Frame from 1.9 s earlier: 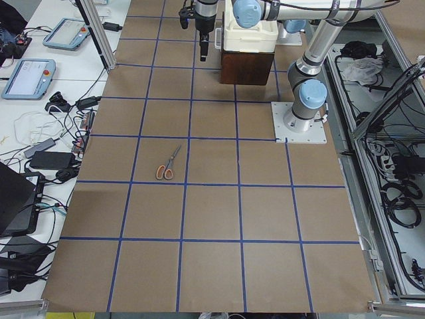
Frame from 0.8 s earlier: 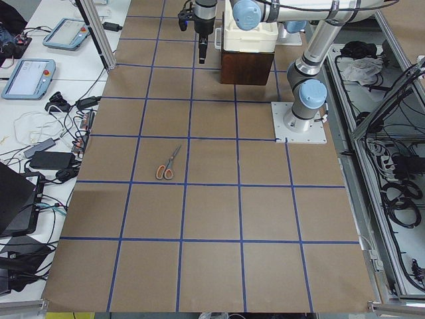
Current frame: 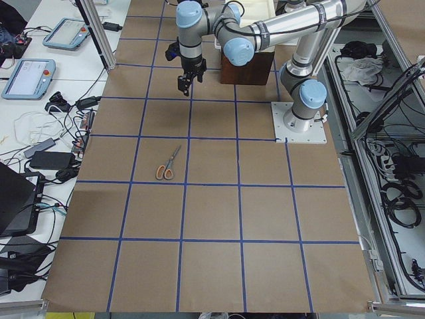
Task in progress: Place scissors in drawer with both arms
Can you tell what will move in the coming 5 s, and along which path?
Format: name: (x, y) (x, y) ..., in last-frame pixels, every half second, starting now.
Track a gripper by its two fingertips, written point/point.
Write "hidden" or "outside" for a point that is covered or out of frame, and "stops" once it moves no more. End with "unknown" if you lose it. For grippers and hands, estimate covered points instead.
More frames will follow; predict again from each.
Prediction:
orange-handled scissors: (168, 165) (168, 165) (168, 165) (168, 165) (168, 165) (168, 165) (168, 165) (168, 165) (168, 164) (164, 156) (160, 146)
robot's left gripper: (187, 97)/(199, 84) (175, 123)/(193, 114) (165, 139)/(185, 136) (159, 147)/(179, 149) (157, 153)/(176, 158) (160, 156)/(177, 161) (162, 161)/(178, 165) (162, 162)/(176, 166) (165, 164)/(173, 166) (162, 158)/(169, 161) (158, 143)/(164, 146)
robot's right gripper: (208, 28)/(195, 25) (208, 32)/(195, 30) (213, 32)/(200, 32) (213, 31)/(199, 31) (212, 32)/(198, 33) (213, 31)/(198, 32) (210, 28)/(195, 28) (210, 33)/(195, 34) (216, 36)/(201, 39) (218, 38)/(203, 42) (221, 38)/(207, 43)

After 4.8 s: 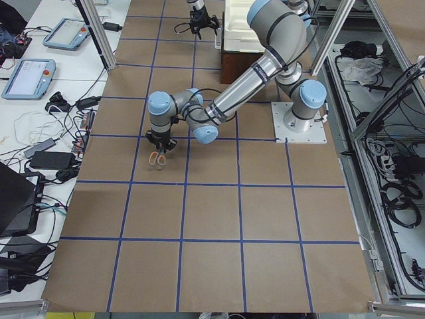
orange-handled scissors: (161, 151) (158, 134) (155, 117) (157, 111) (159, 108) (159, 108) (159, 108) (160, 108) (160, 108) stops
wooden drawer with white handle: (236, 44) (236, 44) (236, 44) (236, 44) (236, 44) (233, 44) (229, 44) (225, 44) (219, 44) (214, 44) (209, 44)
robot's left gripper: (159, 149)/(165, 151) (155, 129)/(162, 132) (154, 115)/(160, 118) (157, 111)/(164, 114) (158, 108)/(165, 111) (159, 108)/(165, 111) (159, 108)/(165, 111) (159, 106)/(165, 109) (159, 106)/(165, 109) (160, 107)/(167, 110) (162, 105)/(168, 108)
robot's right gripper: (220, 38)/(206, 42) (222, 39)/(208, 44) (223, 40)/(209, 45) (222, 42)/(209, 47) (222, 43)/(208, 48) (219, 43)/(205, 48) (216, 44)/(202, 48) (210, 44)/(196, 48) (204, 45)/(190, 48) (198, 45)/(184, 47) (192, 45)/(177, 46)

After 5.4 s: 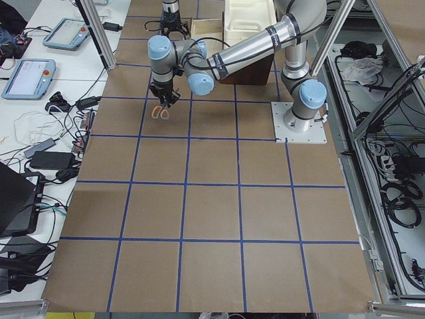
orange-handled scissors: (164, 106) (164, 106) (164, 101) (166, 92) (174, 71) (182, 51) (190, 50) (198, 49) (204, 49) stops
robot's left gripper: (163, 104)/(169, 107) (164, 104)/(170, 107) (164, 103)/(170, 106) (164, 92)/(170, 94) (171, 69)/(176, 72) (181, 51)/(186, 54) (193, 41)/(199, 43) (200, 39)/(205, 41) (200, 37)/(209, 39) (187, 28)/(204, 32) (171, 37)/(187, 32)
robot's right gripper: (189, 46)/(175, 47) (189, 46)/(174, 46) (189, 36)/(173, 36) (191, 11)/(176, 10) outside outside outside outside outside stops

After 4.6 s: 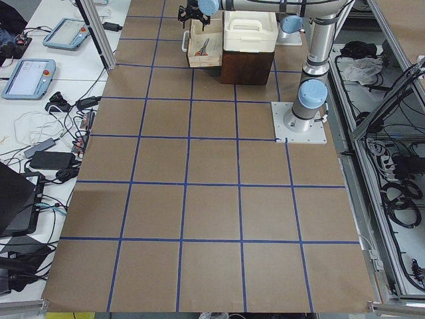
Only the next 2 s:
robot's left gripper: (185, 29)/(202, 31) (170, 39)/(185, 32) (168, 56)/(175, 43) (174, 69)/(176, 55) (182, 70)/(182, 56)

